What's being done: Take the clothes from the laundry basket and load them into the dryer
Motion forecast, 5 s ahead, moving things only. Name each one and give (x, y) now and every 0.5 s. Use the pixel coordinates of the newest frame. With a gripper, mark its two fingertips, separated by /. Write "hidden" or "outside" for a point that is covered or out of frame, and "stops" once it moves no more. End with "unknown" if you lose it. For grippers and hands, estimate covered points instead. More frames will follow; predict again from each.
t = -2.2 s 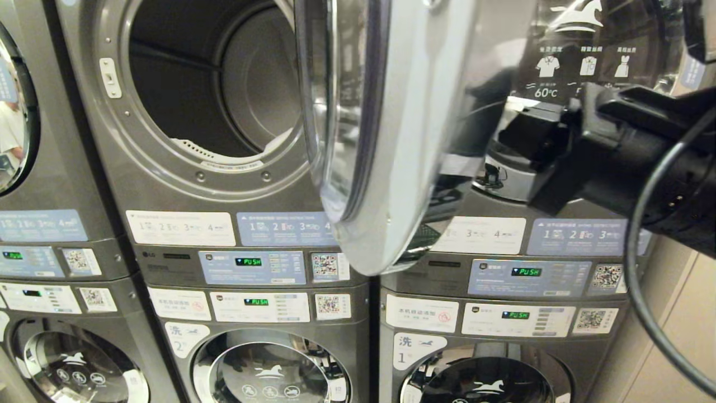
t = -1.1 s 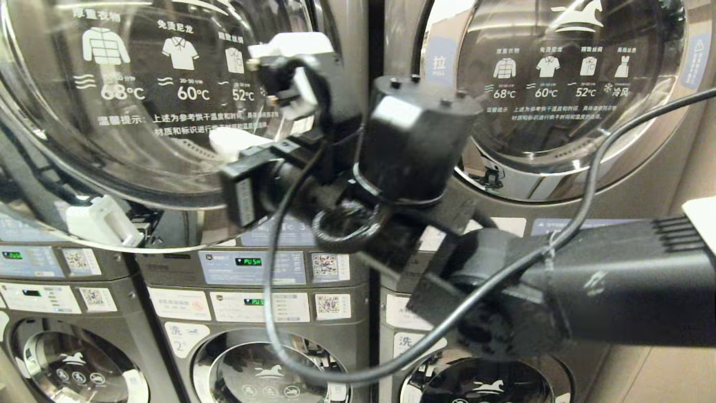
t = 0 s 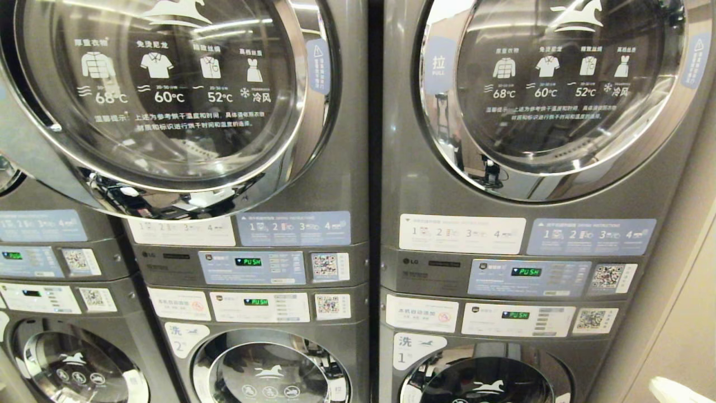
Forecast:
round glass dryer door: (166, 60) (167, 60) (167, 60) (167, 60) (167, 60) (165, 60) (136, 60) (119, 58) (167, 58) (214, 58) (262, 58)
left gripper: outside outside outside outside outside outside outside outside outside (22, 54)/(16, 27) (65, 52)/(58, 27)

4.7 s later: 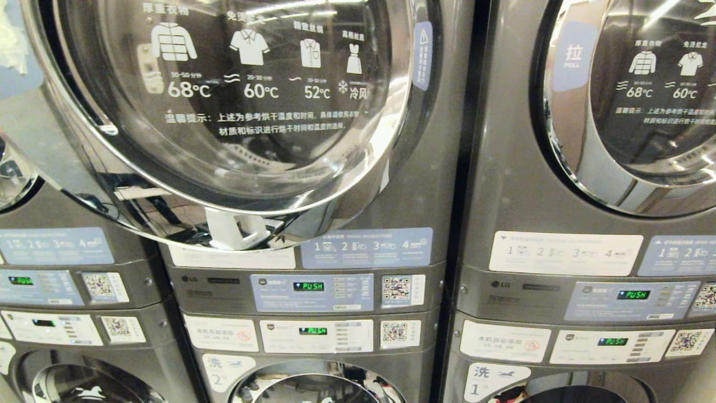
round glass dryer door: (229, 58) (262, 58) (263, 58) (263, 58) (262, 58) (265, 60) (272, 61) (280, 63) (289, 64) (295, 65) (298, 66)
left gripper: (22, 54)/(16, 27) (65, 52)/(58, 27) (65, 52)/(58, 27) (65, 52)/(58, 27) (68, 52)/(61, 27) (81, 53)/(73, 30) (103, 54)/(96, 35) (126, 56)/(119, 39) (146, 58)/(138, 43) (158, 58)/(149, 43) (162, 58)/(153, 43)

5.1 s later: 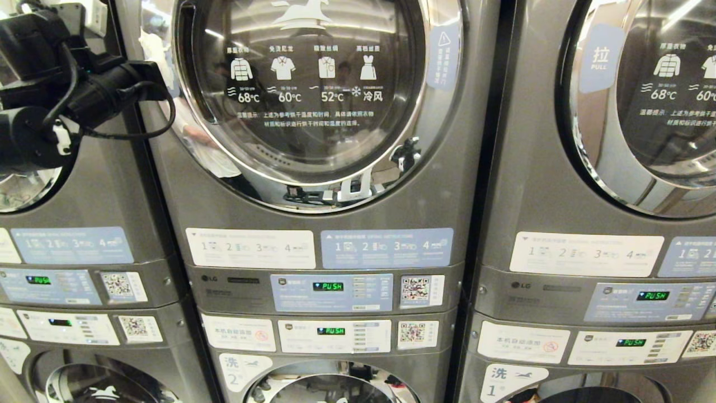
left gripper: (162, 58)/(153, 43) (165, 60)/(156, 45) (168, 62)/(159, 46) (171, 63)/(162, 47) (173, 63)/(164, 48) (177, 62)/(168, 46) outside outside outside outside outside

